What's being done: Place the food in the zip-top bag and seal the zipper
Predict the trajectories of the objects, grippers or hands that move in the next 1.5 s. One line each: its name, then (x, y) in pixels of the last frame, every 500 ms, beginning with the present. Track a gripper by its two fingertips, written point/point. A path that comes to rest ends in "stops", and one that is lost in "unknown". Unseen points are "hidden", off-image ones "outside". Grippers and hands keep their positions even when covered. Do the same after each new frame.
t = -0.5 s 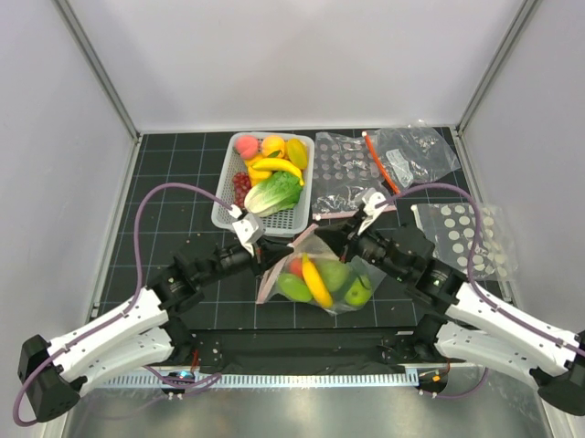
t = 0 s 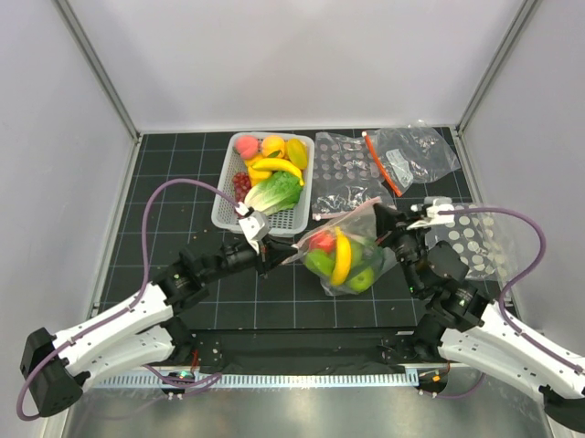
clear zip-top bag filled with fruit: (346, 252) (342, 245) (297, 243) (271, 264)
robot's left gripper: (296, 247)/(296, 247) (281, 233)/(282, 234) (222, 217)/(236, 219) (205, 219)/(232, 223)
robot's right gripper: (379, 203)/(379, 203) (385, 198)/(386, 198) (326, 178)/(354, 178) (367, 174)/(400, 182)

